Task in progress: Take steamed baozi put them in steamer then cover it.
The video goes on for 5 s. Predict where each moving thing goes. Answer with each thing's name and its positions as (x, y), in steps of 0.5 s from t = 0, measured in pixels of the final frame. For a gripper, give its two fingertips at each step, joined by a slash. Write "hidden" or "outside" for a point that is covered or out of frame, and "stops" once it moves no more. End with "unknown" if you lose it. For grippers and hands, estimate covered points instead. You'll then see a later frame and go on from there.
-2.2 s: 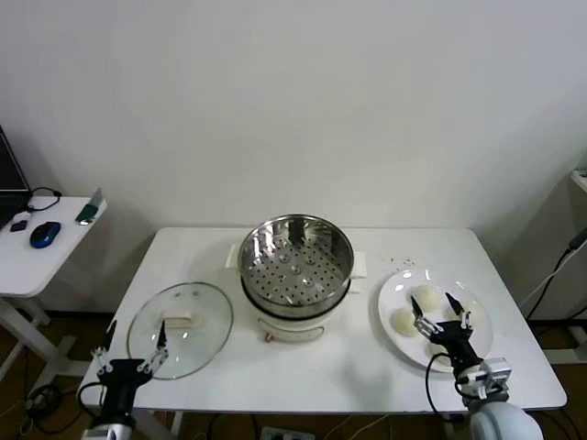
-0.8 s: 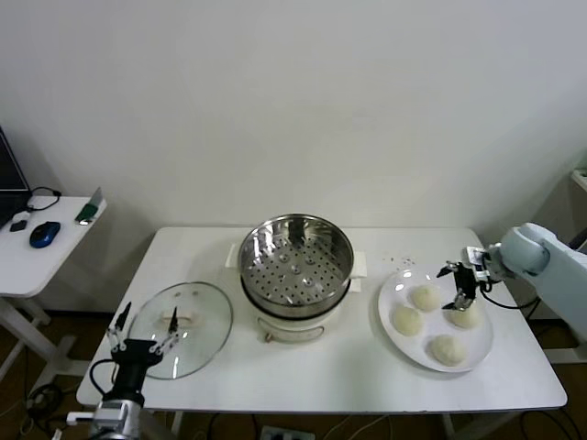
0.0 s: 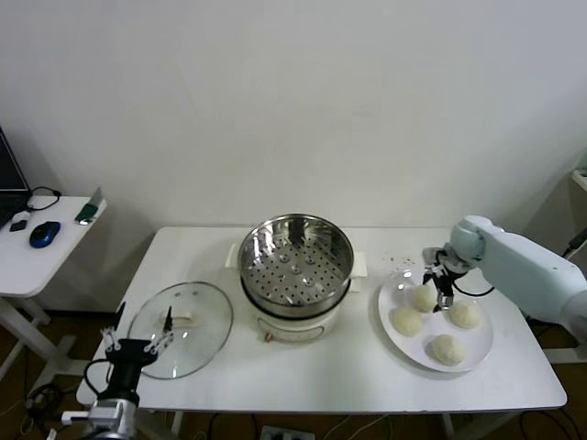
white baozi: (426, 297) (421, 283) (416, 269) (382, 227) (329, 211) (298, 237) (296, 249) stops
robot's left gripper: (123, 302)/(168, 306) (121, 303)/(167, 307) (121, 304)/(166, 307) (123, 309)/(168, 313) (118, 309)/(164, 313) (113, 314)/(159, 318) (113, 316)/(159, 320) (112, 316)/(158, 320) (116, 312)/(162, 317) stops
robot's right gripper: (426, 286)/(435, 314) (425, 287)/(434, 311) (411, 253)/(423, 275) (359, 201)/(382, 218) (301, 215)/(329, 220) (286, 242)/(314, 241) (284, 249)/(315, 247) (289, 228)/(322, 229) (358, 213)/(385, 237) (420, 270)/(434, 303) (424, 300)/(432, 332)

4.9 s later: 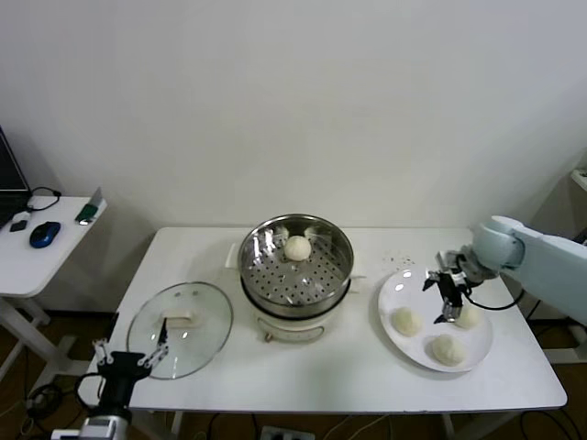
white baozi: (406, 321) (406, 321) (406, 321) (406, 314) (414, 286) (379, 217) (315, 213) (278, 252) (271, 270) stops
robot's left gripper: (116, 313)/(163, 317) (116, 314)/(162, 318) (114, 314)/(161, 318) (115, 316)/(161, 320) (122, 315)/(168, 319) (136, 310)/(181, 316) (136, 309)/(180, 315) (131, 310)/(176, 316) stops
robot's right gripper: (426, 297)/(435, 330) (412, 303)/(419, 334) (406, 308)/(413, 338) (406, 310)/(412, 334) (412, 260)/(418, 283) (370, 195)/(375, 219) (301, 210)/(305, 234) (274, 249)/(280, 272) (271, 258)/(278, 287) (295, 237)/(303, 267) (375, 247)/(386, 279)

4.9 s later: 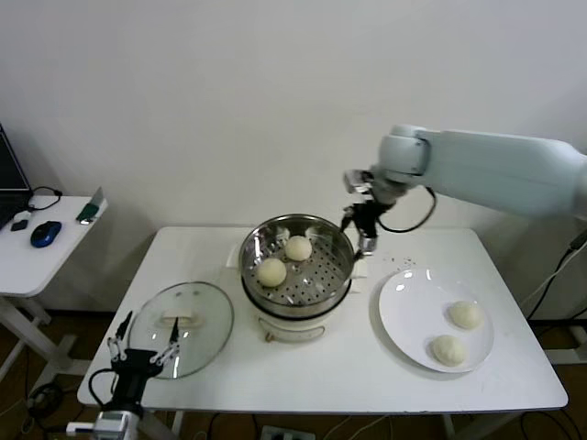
white baozi: (447, 349) (447, 349) (447, 349) (447, 349) (445, 343) (415, 293) (379, 233) (345, 257) (312, 280) (298, 290) (298, 290)
robot's left gripper: (130, 311)/(175, 316) (126, 313)/(171, 318) (123, 316)/(169, 321) (121, 318)/(167, 323) (122, 318)/(167, 323) (125, 318)/(170, 323) (124, 320)/(170, 325) (119, 321)/(165, 326) (119, 326)/(164, 330) stops
robot's right gripper: (358, 238)/(368, 269) (425, 295)/(439, 329) (443, 324)/(456, 358) (445, 334)/(459, 368) (445, 332)/(457, 358) (426, 278)/(447, 298) (362, 228)/(390, 237) (301, 257)/(330, 256) (287, 289)/(317, 285) (287, 290)/(323, 286) (300, 248)/(335, 255)

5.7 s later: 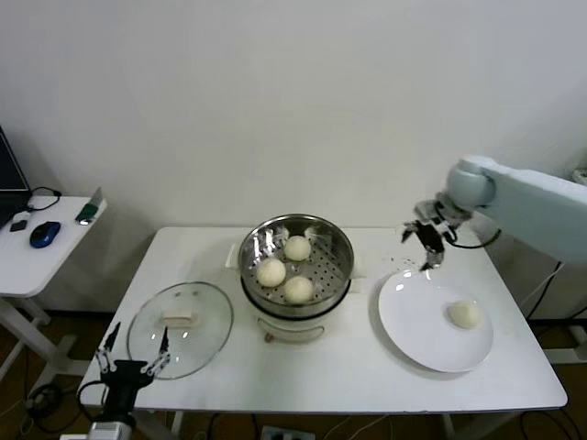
white baozi: (464, 313) (464, 313) (464, 313) (462, 310) (452, 289) (392, 230) (336, 223) (321, 251) (323, 265) stops
robot's left gripper: (118, 322)/(164, 325) (115, 326)/(161, 330) (117, 327)/(163, 331) (115, 326)/(161, 330) (123, 323)/(168, 327) (139, 318)/(183, 324) (148, 319)/(191, 327) (147, 319)/(190, 327) (146, 320)/(189, 329) (145, 319)/(188, 328) (141, 313)/(185, 320)
robot's right gripper: (412, 247)/(427, 277) (456, 287)/(468, 317) (467, 300)/(478, 330) (462, 303)/(472, 329) (453, 282)/(460, 306) (394, 209)/(398, 232) (329, 210)/(333, 234) (325, 247)/(331, 272) (327, 250)/(334, 278) (328, 234)/(334, 264) (340, 208)/(341, 241)

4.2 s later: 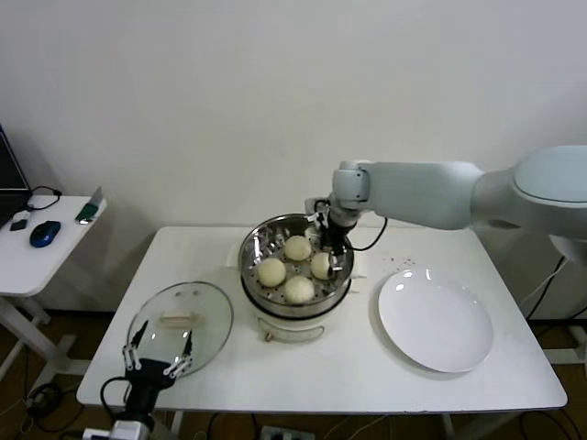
glass lid with white handle: (180, 330) (180, 330) (180, 330) (180, 330) (180, 330) (180, 330) (180, 330) (180, 330) (181, 328) (169, 320) (154, 311)
robot's left gripper: (146, 320)/(189, 329) (143, 319)/(186, 327) (138, 307)/(183, 315) (139, 300)/(183, 309) (138, 297)/(175, 314) (168, 305)/(181, 329) (177, 299)/(181, 322) (179, 288)/(181, 310) (179, 287)/(182, 302) (181, 290)/(182, 292) (161, 280)/(162, 282)
robot's right gripper: (326, 247)/(332, 276) (333, 221)/(339, 252) (349, 203)/(344, 237) (379, 195)/(358, 224) (422, 214)/(391, 229) (460, 260)/(427, 265) (475, 281)/(440, 283) (476, 290)/(440, 292) (473, 294)/(438, 296) (473, 293)/(437, 296) (477, 288)/(442, 291)

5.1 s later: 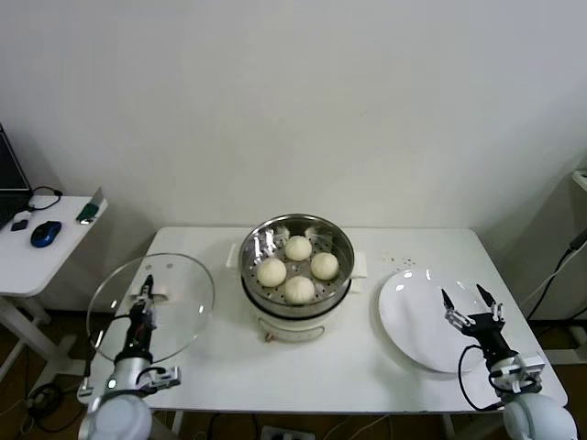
glass lid with white handle: (150, 309) (144, 274) (210, 250) (271, 253) (296, 256) stops
robot's left gripper: (153, 276)/(154, 278) (138, 240)/(139, 242) (201, 213)/(202, 216) (271, 217)/(271, 219) (294, 219)/(294, 222) (296, 223)/(297, 225) (297, 225)/(297, 227) (294, 224)/(294, 231) (288, 220)/(292, 243) (243, 223)/(259, 250) (159, 265)/(196, 281)
robot's right gripper: (478, 287)/(442, 290) (472, 283)/(437, 288) (468, 281)/(433, 286) (476, 284)/(440, 288) (480, 287)/(444, 291) (481, 288)/(446, 292) (480, 288)/(445, 292) (478, 288)/(443, 292) (480, 288)/(444, 292) (477, 288)/(442, 291) (467, 289)/(432, 293)

